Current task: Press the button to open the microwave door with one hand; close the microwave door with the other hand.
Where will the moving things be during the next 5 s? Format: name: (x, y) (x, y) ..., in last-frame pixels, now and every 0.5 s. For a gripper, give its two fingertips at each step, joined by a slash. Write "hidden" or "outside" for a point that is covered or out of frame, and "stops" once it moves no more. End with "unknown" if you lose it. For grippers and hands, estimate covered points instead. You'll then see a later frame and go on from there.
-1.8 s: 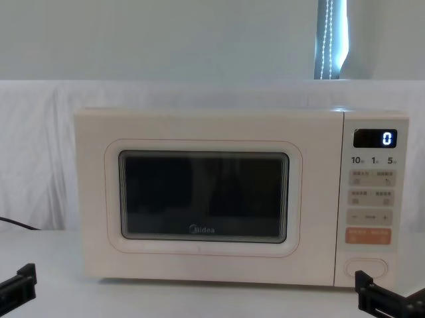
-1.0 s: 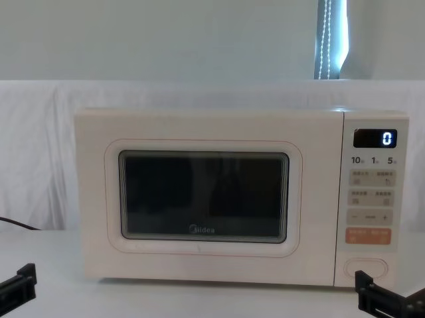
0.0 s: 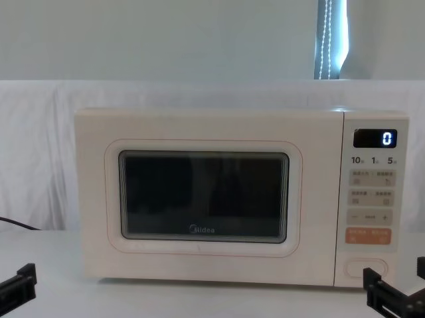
right black gripper: (369, 274)/(422, 265) (382, 273)/(414, 268) (395, 272)/(405, 270) (393, 270)/(399, 268) (387, 266)/(394, 265) (382, 264)/(388, 263) (376, 267)/(382, 265) (371, 269)/(377, 268) (367, 270)/(373, 269) stops

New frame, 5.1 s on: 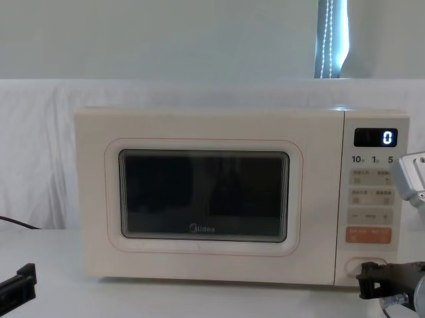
cream microwave door with window: (208, 197) (208, 197) (208, 197) (197, 207) (178, 223) (117, 227) (110, 227) stops
right black gripper: (365, 269)/(371, 268) (364, 268)/(369, 267) (362, 267)/(368, 265) (361, 266)/(367, 264) (361, 264)/(366, 263) (367, 263)/(372, 262) (371, 262)/(377, 261) (391, 259)/(400, 257) (414, 258)/(423, 255) (422, 260)/(424, 256) outside

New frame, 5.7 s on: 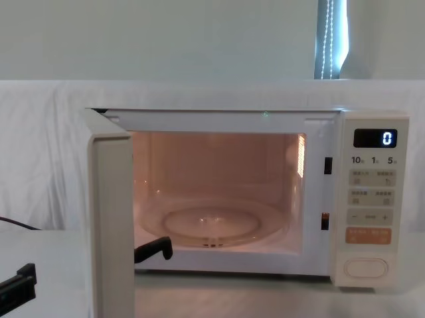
left black gripper: (30, 270)/(0, 266) (30, 270)/(0, 266) (30, 270)/(0, 266) (30, 270)/(0, 266) (30, 270)/(0, 266) (25, 269)/(0, 266) (11, 270)/(0, 267) outside outside outside outside

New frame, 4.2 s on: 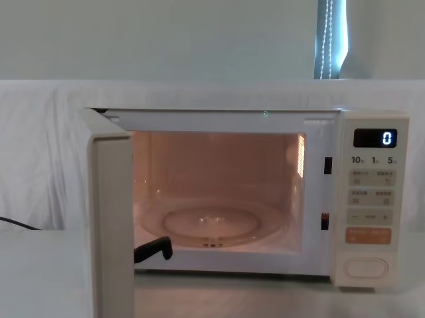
cream microwave door with window: (107, 227) (107, 227) (107, 227) (107, 227) (131, 224) (161, 221) (192, 217) (203, 212) (209, 207) (210, 204) (210, 200)
left black gripper: outside outside (13, 170)/(9, 168) (54, 164)/(50, 162) (95, 159)/(90, 157) (133, 155)/(128, 153) (170, 151)/(165, 149) (194, 142)/(188, 140) (210, 133)/(205, 132) (215, 132)/(210, 131) (217, 132)/(212, 131)

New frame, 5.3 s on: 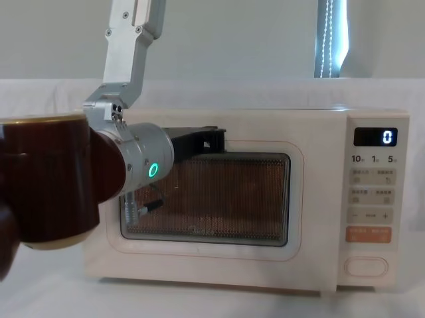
left black gripper: (217, 133)/(212, 132) (220, 133)/(214, 132) (220, 136)/(214, 134) (220, 138)/(214, 137) (202, 147)/(189, 144) (171, 159)/(145, 155) (140, 181)/(99, 175) (108, 217)/(48, 211) (84, 248)/(23, 242) stops

